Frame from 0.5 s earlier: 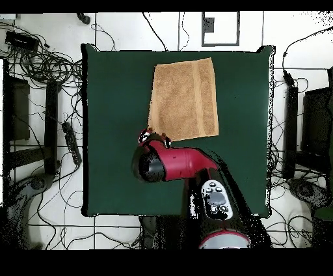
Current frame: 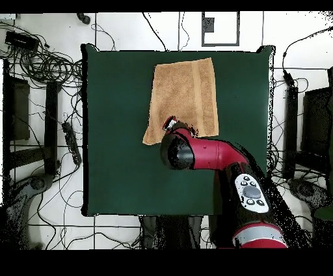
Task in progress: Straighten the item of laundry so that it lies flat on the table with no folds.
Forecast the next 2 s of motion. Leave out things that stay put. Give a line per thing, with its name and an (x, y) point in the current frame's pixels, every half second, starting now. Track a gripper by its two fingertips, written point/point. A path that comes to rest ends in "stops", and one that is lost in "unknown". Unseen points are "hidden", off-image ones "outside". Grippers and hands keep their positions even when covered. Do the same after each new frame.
gripper: (178, 117)/(186, 123) (175, 115)/(184, 121) (164, 116)/(173, 121) (151, 120)/(160, 124) (152, 120)/(160, 124)

